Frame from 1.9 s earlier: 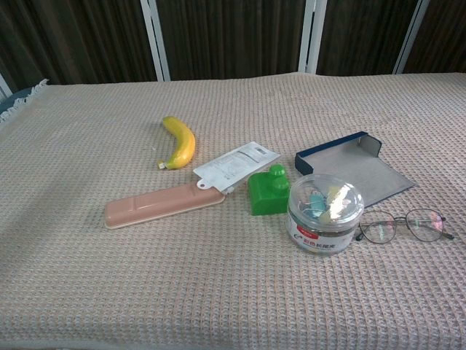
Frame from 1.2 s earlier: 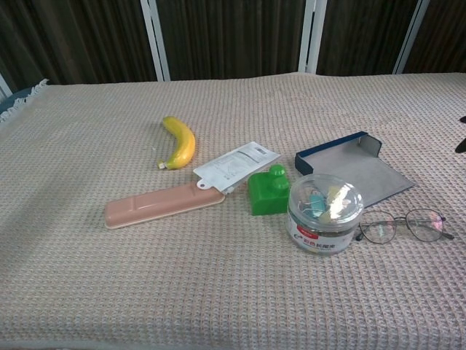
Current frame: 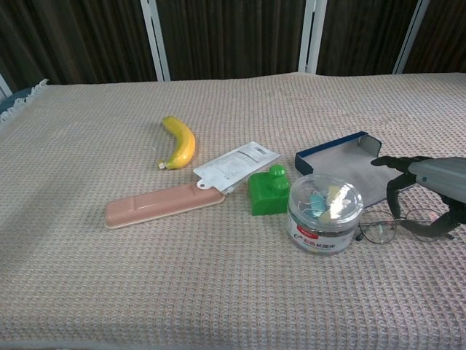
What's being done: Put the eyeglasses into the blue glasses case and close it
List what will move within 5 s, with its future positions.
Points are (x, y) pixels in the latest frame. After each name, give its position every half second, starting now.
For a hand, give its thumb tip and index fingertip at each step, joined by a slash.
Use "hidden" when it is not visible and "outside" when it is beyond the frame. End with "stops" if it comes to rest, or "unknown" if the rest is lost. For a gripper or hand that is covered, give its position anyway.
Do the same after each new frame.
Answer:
wire-frame eyeglasses: (404, 226) (406, 222) (393, 174) (374, 144) (342, 155) (337, 160) (338, 156) (335, 158) (336, 162) (336, 161) (331, 157)
five-fingered robot hand: (400, 222)/(397, 217) (406, 217)/(403, 214) (394, 170)/(391, 168) (374, 140)/(371, 137) (344, 152)/(341, 149) (339, 157)/(336, 154) (341, 153)/(338, 150) (339, 154)/(335, 150) (344, 156)/(334, 140) (359, 172)/(334, 127) (349, 166)/(327, 121)

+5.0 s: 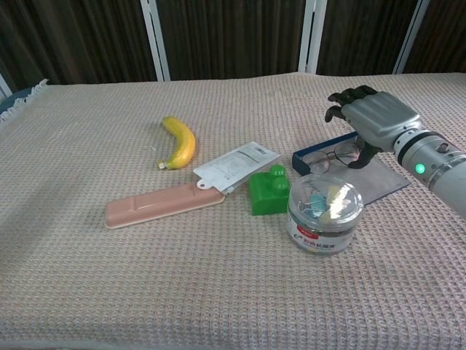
wire-frame eyeglasses: (331, 157) (331, 157) (331, 157) (331, 157) (331, 157) (330, 157) (320, 152) (318, 150) (325, 152) (366, 177) hidden
blue glasses case: (349, 169) (349, 169) (349, 169) (349, 169) (349, 169) (348, 168) (336, 159) (328, 152) (336, 154) (379, 181) (384, 186)
five-fingered robot hand: (349, 166)/(327, 121) (348, 162)/(326, 117) (387, 178)/(365, 141) (397, 193)/(384, 173) (390, 198)/(376, 179) (384, 196)/(370, 179) (371, 177)/(360, 160) (354, 166)/(349, 156) (355, 163)/(351, 156) (397, 188)/(388, 179) (402, 183)/(396, 176)

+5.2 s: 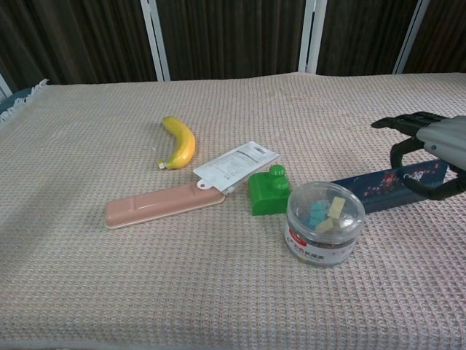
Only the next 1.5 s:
five-fingered robot hand: (404, 181)/(399, 175) (391, 174)/(386, 165) (387, 168)/(373, 158) (402, 166)/(375, 126)

